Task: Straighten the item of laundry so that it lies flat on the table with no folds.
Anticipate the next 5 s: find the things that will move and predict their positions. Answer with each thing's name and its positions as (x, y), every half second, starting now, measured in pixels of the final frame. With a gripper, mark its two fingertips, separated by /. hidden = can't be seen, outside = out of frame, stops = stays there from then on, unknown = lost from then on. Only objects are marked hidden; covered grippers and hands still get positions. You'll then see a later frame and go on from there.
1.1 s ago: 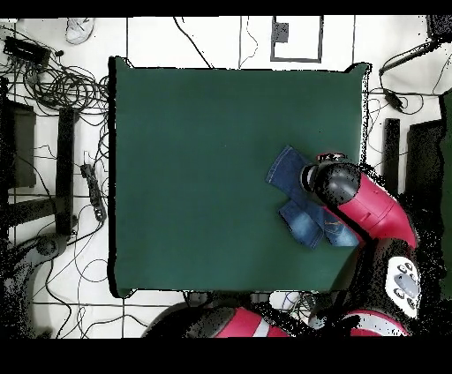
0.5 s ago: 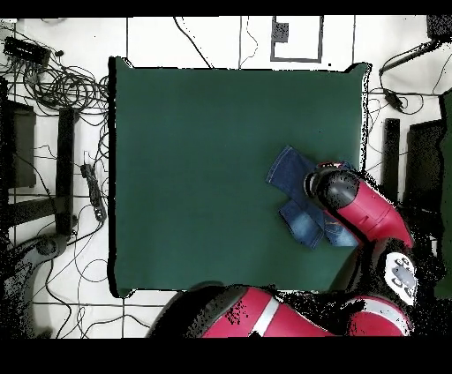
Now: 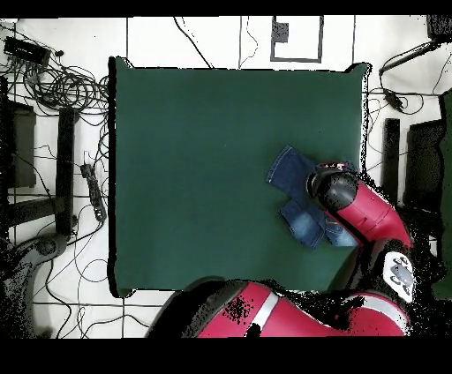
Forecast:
gripper: (338, 173)/(338, 187) (350, 170)/(349, 184) (380, 160)/(378, 176) (386, 157)/(384, 173) (372, 147)/(371, 162) (356, 138)/(355, 153) (349, 137)/(348, 152) (340, 145)/(339, 160) (343, 149)/(341, 163) (347, 153)/(344, 168) (350, 150)/(347, 164)

